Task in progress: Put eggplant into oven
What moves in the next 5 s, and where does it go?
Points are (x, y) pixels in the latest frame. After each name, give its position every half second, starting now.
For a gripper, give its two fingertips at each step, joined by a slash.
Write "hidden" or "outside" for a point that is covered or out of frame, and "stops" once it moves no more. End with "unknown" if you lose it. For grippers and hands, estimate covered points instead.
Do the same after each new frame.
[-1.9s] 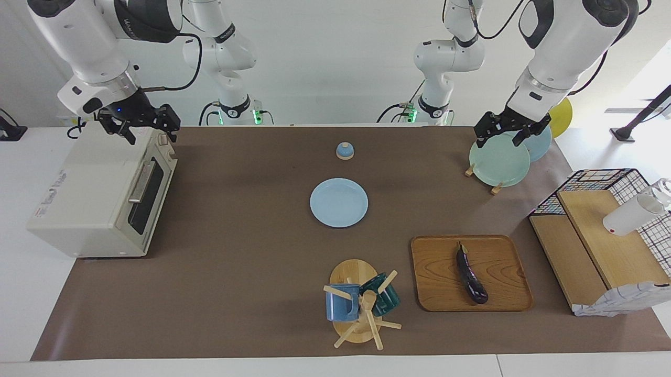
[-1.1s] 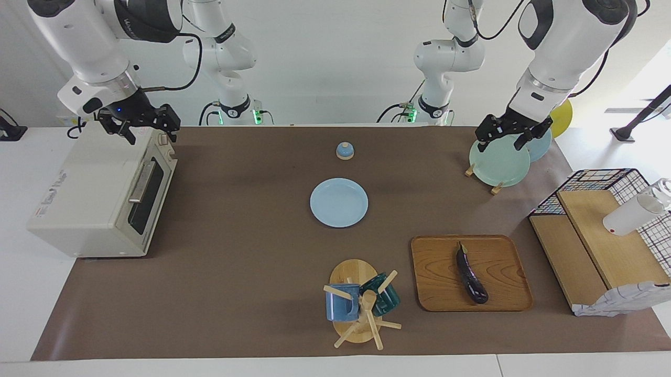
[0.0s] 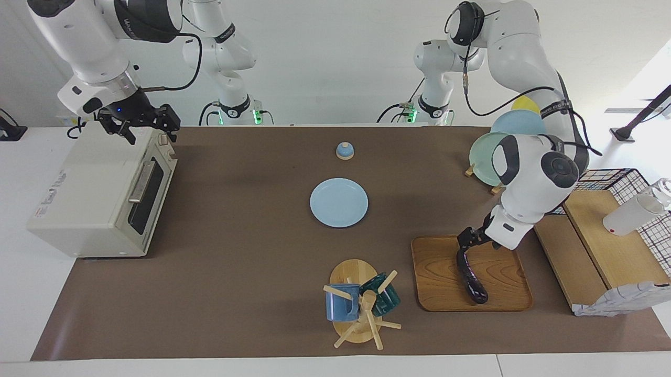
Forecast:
dark purple eggplant: (471, 275) (471, 276) (470, 277) (469, 279) (467, 268) (438, 228) (365, 205) (344, 205) stops
toaster oven door: (149, 195) (149, 195) (149, 195) (149, 195) (149, 195) (149, 195) (149, 195) (150, 196) (159, 199) (173, 206) (180, 212)
robot's left gripper: (465, 255)/(495, 251) (462, 277)/(491, 275) (456, 277)/(483, 276) (457, 278)/(471, 277) (460, 271)/(471, 270) (430, 217)/(442, 217) (357, 204)/(368, 204) (335, 206)/(344, 206) (333, 205)/(343, 205) (330, 204)/(357, 204) (381, 205)/(411, 204)
robot's right gripper: (134, 142)/(172, 140) (134, 142)/(172, 140) (135, 141)/(173, 139) (150, 144)/(165, 143) (158, 144)/(159, 144) (156, 166)/(156, 166) (144, 177)/(144, 177) (146, 179)/(146, 179) (168, 185)/(168, 185) (205, 205)/(206, 205) (214, 216)/(214, 216)

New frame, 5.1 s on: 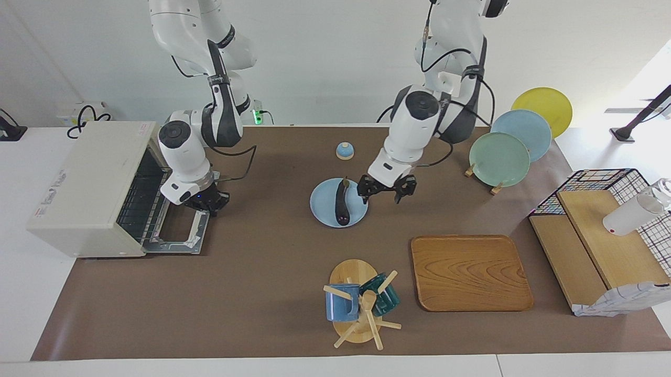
dark purple eggplant: (342, 203) (342, 203) (342, 203) (341, 202) (340, 197) (316, 194) (247, 205) (183, 204) (146, 205) (136, 205) (135, 205)
light blue plate: (339, 202) (339, 202) (339, 202) (339, 201) (341, 197) (318, 194) (247, 199) (187, 198) (156, 199) (146, 199) (144, 198)
robot's left gripper: (397, 206)/(428, 205) (456, 198)/(488, 197) (472, 174)/(506, 172) (477, 169)/(511, 168) (473, 158)/(505, 156) (473, 154)/(507, 153) stops
robot's right gripper: (215, 216)/(216, 216) (287, 206)/(293, 206) (355, 193)/(373, 194) (363, 199)/(376, 200) (365, 200)/(368, 200) (349, 195)/(350, 195) (283, 200)/(283, 200) (217, 195)/(218, 195) (179, 192)/(180, 191) (170, 193)/(171, 193) (170, 193)/(171, 193)

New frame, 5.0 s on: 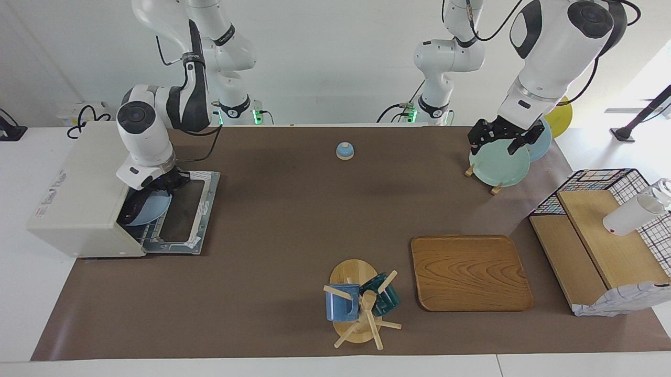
light blue plate: (144, 198) (145, 196) (146, 196) (146, 196) (146, 196) (146, 196) (147, 196) (147, 196) (135, 194) (128, 193) (128, 193)
toaster oven door: (181, 213) (181, 213) (181, 213) (181, 213) (181, 213) (181, 213) (181, 212) (177, 209) (161, 200) (149, 195) (149, 195)
robot's right gripper: (170, 193)/(171, 193) (169, 193)/(175, 192) (169, 193)/(175, 192) (203, 204)/(203, 204) (223, 215)/(224, 214) (220, 214)/(220, 214) (213, 215)/(213, 214) (206, 207)/(206, 207) (146, 183)/(146, 183) (146, 162)/(146, 162) (144, 144)/(155, 143)

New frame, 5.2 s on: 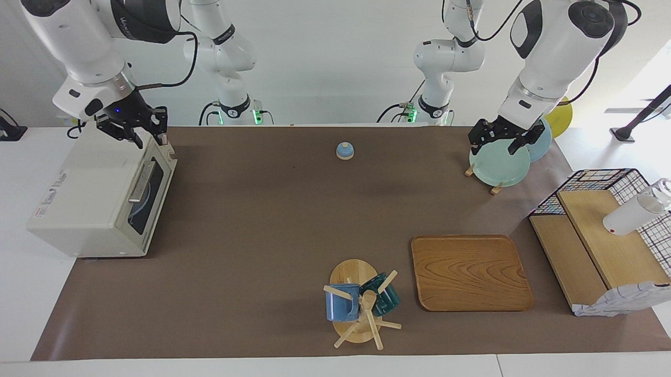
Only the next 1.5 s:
robot's right gripper: (140, 145)/(160, 142) (132, 139)/(171, 134) (132, 135)/(171, 132) (125, 134)/(164, 133)

